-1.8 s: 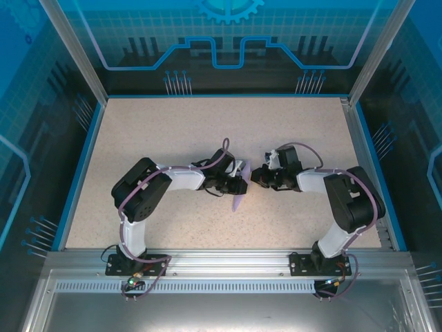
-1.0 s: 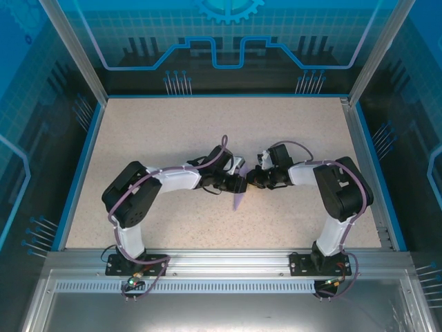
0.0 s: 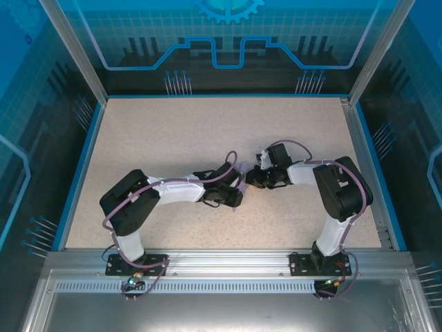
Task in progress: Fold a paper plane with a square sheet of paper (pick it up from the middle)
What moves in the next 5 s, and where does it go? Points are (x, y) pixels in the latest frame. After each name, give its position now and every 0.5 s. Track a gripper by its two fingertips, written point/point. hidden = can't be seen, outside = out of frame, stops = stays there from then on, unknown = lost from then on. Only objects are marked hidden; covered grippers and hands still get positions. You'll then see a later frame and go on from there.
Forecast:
robot's left gripper: (233, 198)/(238, 200) (232, 199)/(237, 201) (232, 199)/(237, 201) (232, 199)/(237, 201) (232, 199)/(237, 201) (232, 199)/(238, 201) (232, 199)/(238, 201) (232, 199)/(236, 201) (231, 199)/(236, 201) (231, 196)/(237, 199) (237, 190)/(239, 191)

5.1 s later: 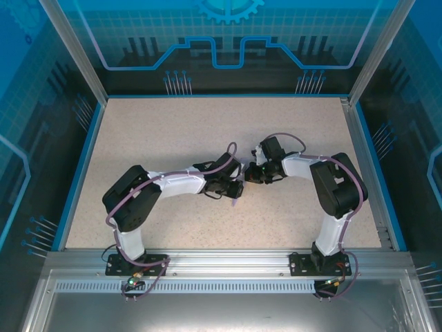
robot's left gripper: (237, 191)/(239, 192) (239, 193)/(241, 193) (240, 195)/(242, 195) (234, 193)/(236, 194) (235, 197)/(237, 197) (236, 197)/(238, 198) (239, 197)/(241, 198) (238, 198)/(240, 199) (235, 199)/(239, 201) (229, 200)/(235, 204) (230, 201)/(234, 205)
robot's right gripper: (246, 180)/(246, 180) (245, 179)/(245, 179) (245, 179)/(245, 179) (245, 179)/(245, 179) (245, 179)/(245, 179) (245, 179)/(245, 179) (250, 181)/(252, 182) (250, 185)/(251, 185) (252, 186)/(252, 186) (253, 187)/(253, 187) (251, 183)/(251, 183)

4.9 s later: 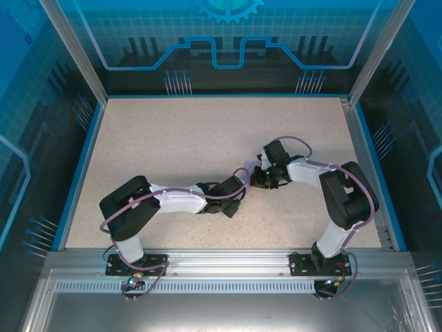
robot's left gripper: (230, 201)/(234, 205) (232, 202)/(234, 204) (233, 201)/(234, 203) (232, 200)/(235, 204) (232, 191)/(235, 193) (235, 198)/(237, 198) stops
robot's right gripper: (252, 184)/(252, 184) (251, 182)/(251, 182) (250, 181)/(250, 181) (249, 180)/(249, 180) (249, 180)/(249, 180) (249, 180)/(249, 180) (249, 180)/(249, 180) (249, 180)/(249, 180) (248, 179)/(250, 180) (254, 174)/(258, 175) (239, 185)/(240, 185)

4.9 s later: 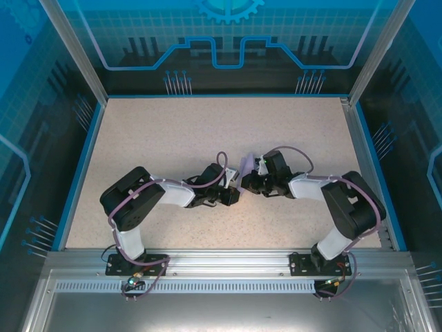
robot's left gripper: (237, 197)/(238, 197) (237, 197)/(238, 197) (237, 197)/(237, 197) (235, 197)/(235, 197) (235, 197)/(235, 197) (233, 196)/(234, 196) (232, 200)/(233, 200) (233, 203)/(233, 203) (233, 203)/(233, 203) (233, 205)/(233, 205) (231, 213)/(232, 213)
robot's right gripper: (241, 185)/(242, 185) (237, 183)/(238, 183) (236, 178)/(237, 178) (235, 176)/(236, 176) (238, 164)/(239, 164) (238, 161)/(238, 161) (238, 158)/(239, 159) (241, 152)/(242, 153) (238, 174)/(239, 175) (233, 184)/(234, 184) (233, 184)/(233, 185)

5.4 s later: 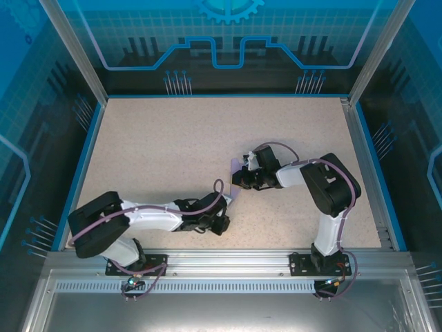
robot's left gripper: (225, 223)/(226, 224) (225, 197)/(234, 201) (232, 189)/(243, 193) (230, 189)/(233, 190) (227, 188)/(227, 188) (227, 190)/(228, 190) (227, 190)/(227, 190) (225, 189)/(225, 189) (225, 188)/(225, 188) (213, 185)/(222, 184) (196, 188)/(211, 186)
robot's right gripper: (231, 182)/(232, 183) (240, 168)/(247, 171) (260, 179)/(268, 183) (260, 182)/(268, 186) (241, 187)/(249, 192) (234, 184)/(242, 189) (231, 184)/(238, 189) (229, 186)/(232, 189) (229, 187)/(230, 187) (237, 184)/(237, 184) (246, 197)/(248, 196)

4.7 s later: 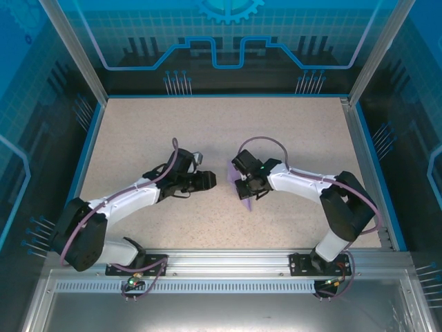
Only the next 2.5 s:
robot's left gripper: (204, 183)/(215, 181) (194, 188)/(211, 187) (193, 190)/(211, 189) (193, 192)/(211, 192) (185, 173)/(207, 176) (152, 161)/(176, 160)
robot's right gripper: (245, 191)/(245, 191) (245, 198)/(249, 196) (242, 198)/(246, 196) (240, 198)/(245, 196) (231, 180)/(244, 173) (273, 168)/(296, 163)

